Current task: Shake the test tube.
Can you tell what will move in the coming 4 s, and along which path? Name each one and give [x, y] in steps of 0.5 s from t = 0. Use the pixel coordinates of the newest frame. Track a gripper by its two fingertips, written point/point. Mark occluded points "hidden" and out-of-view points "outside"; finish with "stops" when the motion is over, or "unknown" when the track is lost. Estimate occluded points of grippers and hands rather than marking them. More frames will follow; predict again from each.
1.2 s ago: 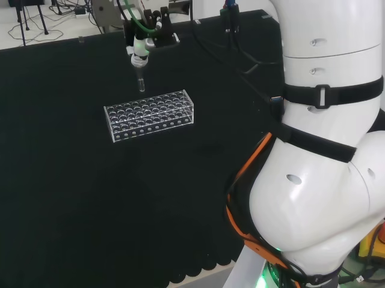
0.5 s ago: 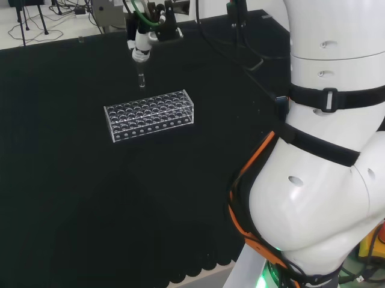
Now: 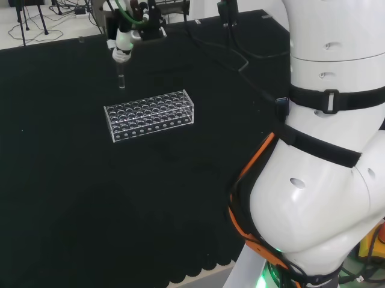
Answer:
clear test tube: [121, 71] [143, 68] [166, 64] [164, 65] [146, 69] [128, 73] [153, 68] [171, 66] [158, 70]
robot gripper: [122, 61]/[119, 55] [143, 57]/[141, 52] [165, 54]/[163, 49] [163, 55]/[161, 49] [145, 59]/[143, 53] [127, 62]/[125, 56] [152, 58]/[150, 53] [169, 56]/[167, 50] [157, 60]/[154, 54]

